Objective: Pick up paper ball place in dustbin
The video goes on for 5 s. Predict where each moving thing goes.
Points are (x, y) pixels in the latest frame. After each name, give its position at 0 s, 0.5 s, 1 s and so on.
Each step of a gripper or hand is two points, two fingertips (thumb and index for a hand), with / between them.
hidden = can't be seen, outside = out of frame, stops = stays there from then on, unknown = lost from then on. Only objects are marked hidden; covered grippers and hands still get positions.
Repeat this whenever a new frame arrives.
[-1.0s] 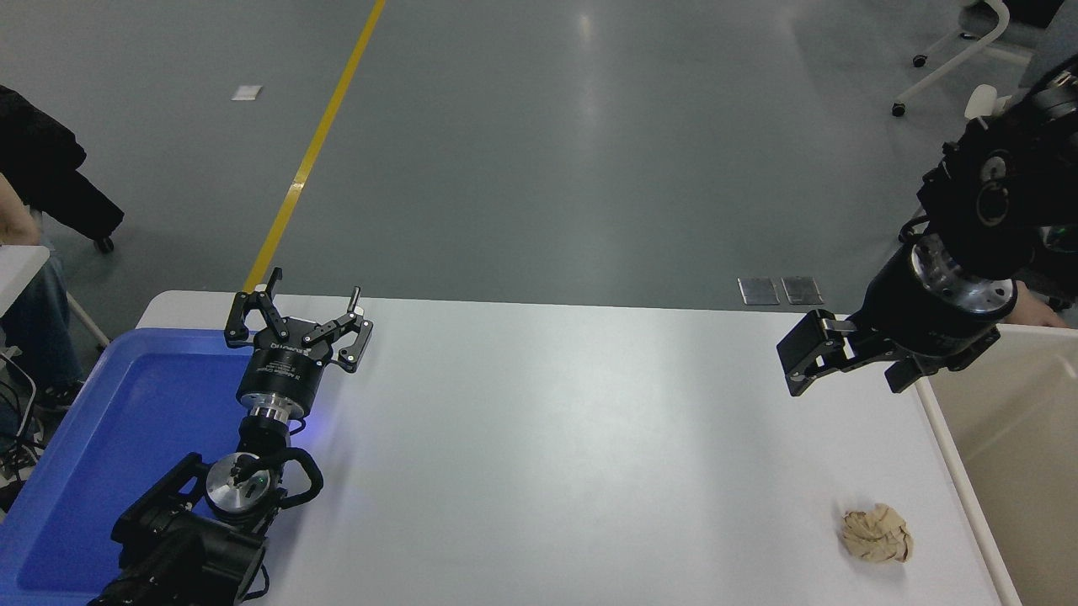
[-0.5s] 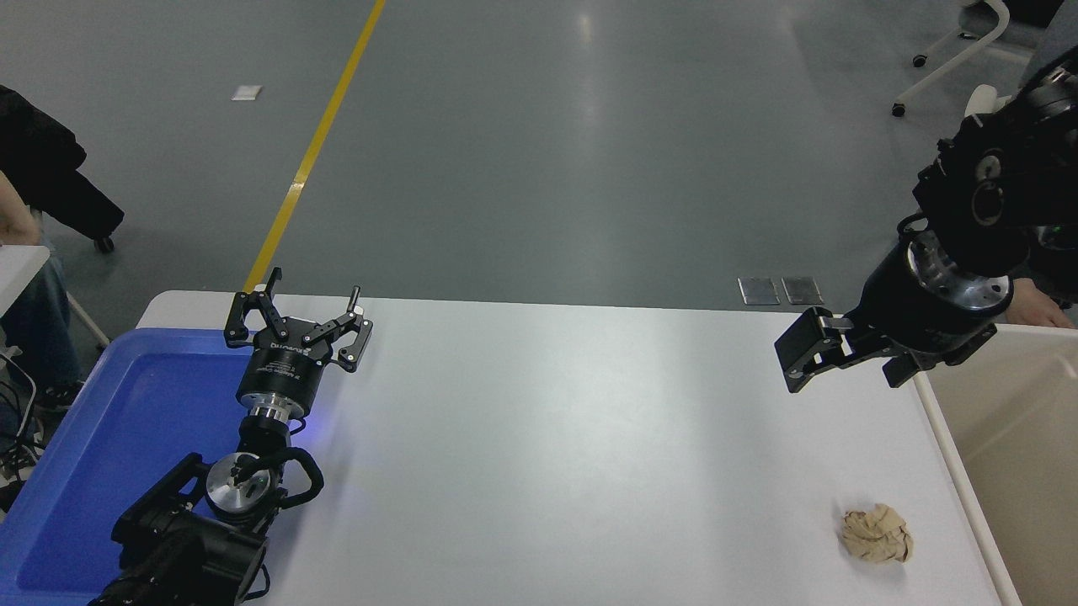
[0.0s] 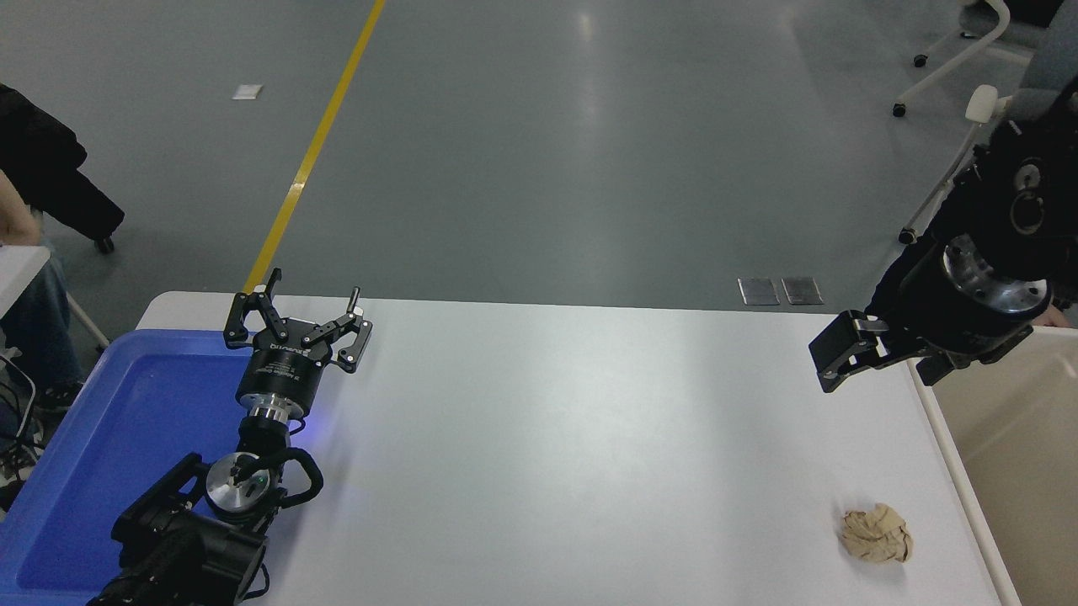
crumpled brown paper ball: (876, 534) (876, 534) (876, 534) (876, 534) (877, 534) (882, 533) (903, 513) (954, 437) (1029, 363) hidden hidden
right gripper: (825, 384)/(928, 379) (877, 427)/(972, 426) (875, 479)/(945, 480) (852, 504)/(895, 507) (844, 518)/(881, 521) (853, 530)/(882, 525) (880, 506)/(902, 507) (931, 422)/(952, 418) (1002, 345)/(1025, 337) outside outside
person's hand: (1070, 322)/(1065, 333) outside (1059, 323)/(1043, 336) (1075, 315)/(1052, 331) (1072, 307)/(1045, 325) (1069, 313)/(1046, 328) (1068, 321)/(1042, 334) (1051, 324)/(1033, 337) (1041, 316)/(1026, 333) (1057, 320)/(1034, 332) (1071, 318)/(1043, 329)

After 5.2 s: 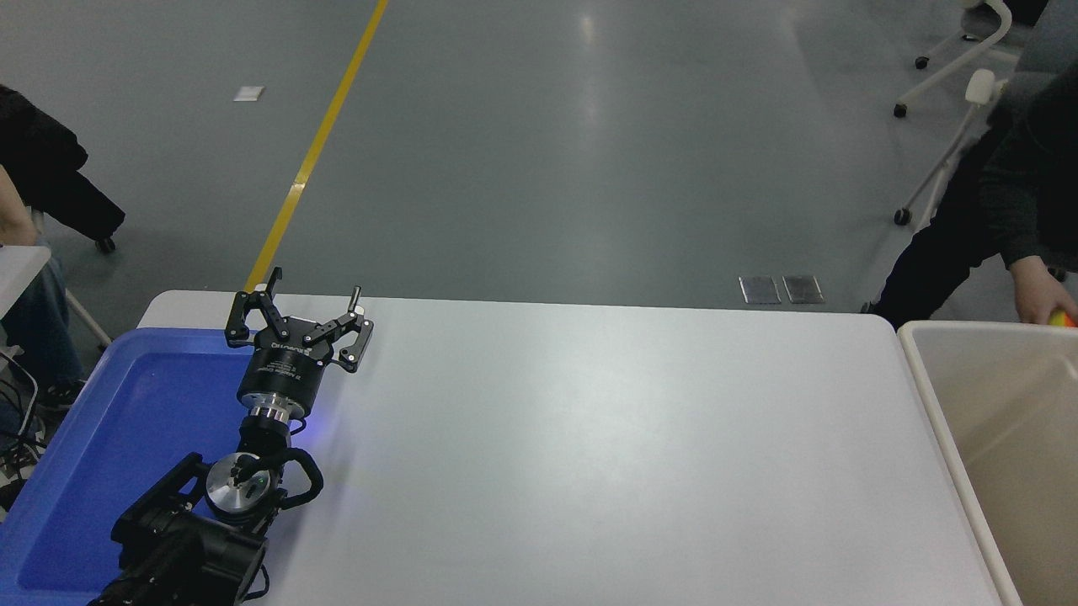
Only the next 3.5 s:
crumpled brown paper ball: hidden (1076, 409) (1035, 463) (1006, 481) hidden hidden hidden hidden
colourful puzzle cube: (1063, 322) hidden hidden hidden (1075, 313) hidden hidden (1061, 296)
right gripper: outside outside (1044, 431)/(1038, 478) (1038, 433)/(1018, 514) (1028, 360)/(1013, 451) (882, 319)/(912, 250) (769, 272)/(826, 212) (732, 282)/(795, 237)
person's hand: (1075, 315)/(1046, 327) (1065, 326)/(1044, 337) (1040, 328)/(1023, 340) (1064, 325)/(1040, 337) (1076, 299)/(1064, 324) (1065, 306)/(1023, 325) (1074, 276)/(1051, 314) (1067, 277)/(1045, 315)

